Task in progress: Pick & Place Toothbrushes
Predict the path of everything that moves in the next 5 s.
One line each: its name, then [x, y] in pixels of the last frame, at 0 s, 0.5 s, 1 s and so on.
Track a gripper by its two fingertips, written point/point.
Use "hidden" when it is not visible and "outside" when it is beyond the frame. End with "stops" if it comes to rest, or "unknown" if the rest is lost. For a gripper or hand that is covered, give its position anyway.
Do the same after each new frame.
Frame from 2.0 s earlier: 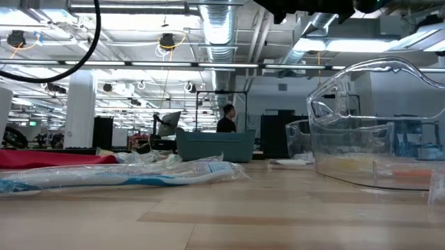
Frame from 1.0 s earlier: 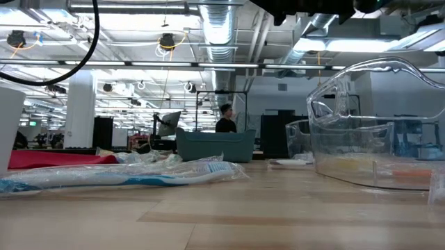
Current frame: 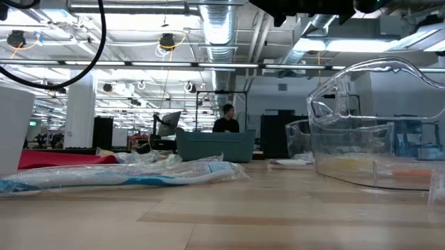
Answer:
white container: [14, 129] [14, 129] [14, 129] [14, 129] [12, 129] [7, 126] [6, 125] hidden hidden hidden hidden
robot's left gripper: outside outside [61, 82]/[61, 82] [62, 112]/[62, 112] [26, 108]/[26, 108] [19, 101]/[18, 101] [23, 108]/[23, 108] outside [29, 73]/[29, 73] outside outside

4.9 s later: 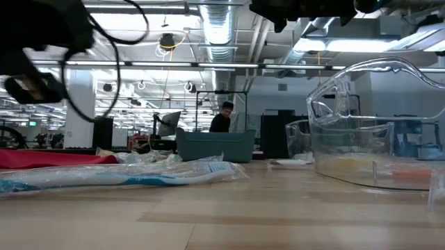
robot's left gripper: outside outside outside outside [212, 7]/[212, 7] [212, 7]/[212, 7] [212, 7]/[212, 7] [215, 56]/[215, 56] [215, 65]/[215, 65] [182, 110]/[182, 110] [177, 115]/[177, 114]
robot's right gripper: [252, 0]/[250, 6] outside/[251, 4] outside outside outside outside outside outside outside stops

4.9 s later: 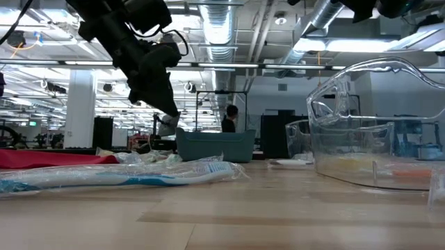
robot's left gripper: [177, 115]/[177, 115] [174, 116]/[174, 116] [184, 93]/[184, 93] [179, 39]/[179, 39] [151, 71]/[150, 71] outside outside outside outside outside outside
robot's right gripper: outside outside outside outside outside outside outside outside outside outside [82, 46]/outside

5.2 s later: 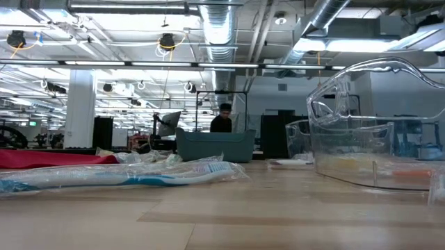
wrapped blue toothbrush: [438, 187] [439, 187] [430, 177] [365, 114] [300, 51] [241, 35] [216, 94] [208, 121] [210, 118] [219, 124] [218, 135]
robot's left gripper: outside outside outside outside outside [162, 23]/[162, 23] [153, 22]/[153, 22] [150, 24]/[150, 24] [147, 32]/[147, 32] [147, 30]/[147, 29] [144, 25]/[143, 25]
robot's right gripper: outside outside outside [393, 26]/[393, 27] outside [245, 49]/[246, 49] [230, 109]/[230, 109] [221, 127]/[221, 127] [222, 121]/[223, 121] [232, 128]/[232, 128] [231, 139]/[231, 139]

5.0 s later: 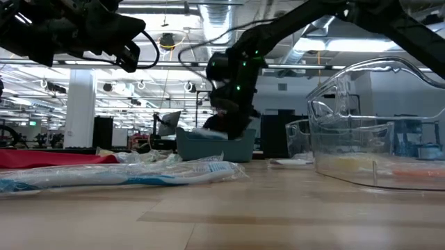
robot's left gripper: [144, 25]/[143, 25] [143, 24]/[143, 24] [143, 24]/[143, 24] [141, 22]/[141, 22] [139, 20]/[139, 19] [137, 11]/[137, 11] outside outside outside [145, 17]/[145, 17] [211, 52]/[211, 52]
robot's right gripper: [231, 139]/[231, 139] [236, 140]/[237, 140] [237, 145]/[238, 145] [233, 141]/[236, 141] [215, 98]/[221, 98] [228, 58]/[234, 63] [231, 22]/[238, 28] [229, 17]/[238, 21] [223, 20]/[232, 28] outside/[232, 1] outside

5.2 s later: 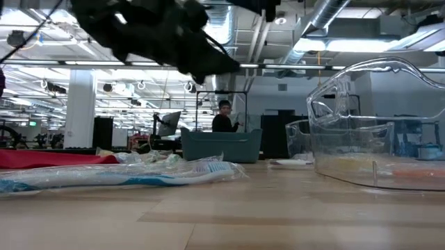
wrapped red and white toothbrush: [291, 164] [291, 164] [291, 164] [291, 164] [293, 164] [295, 162] [285, 151] [261, 109] hidden hidden hidden
robot's left gripper: [238, 65]/[238, 65] [285, 111]/[286, 110] [300, 140]/[307, 141] [296, 147]/[302, 148] [296, 163]/[302, 165] [292, 166]/[295, 167] [283, 163]/[283, 163] [245, 98]/[246, 98] [202, 13]/[202, 12] outside outside
robot's right gripper: outside [254, 15]/[258, 27] [259, 11]/[262, 24] [259, 10]/[262, 23] [259, 9]/[261, 22] [259, 9]/[261, 22] outside/[260, 13] outside outside outside outside

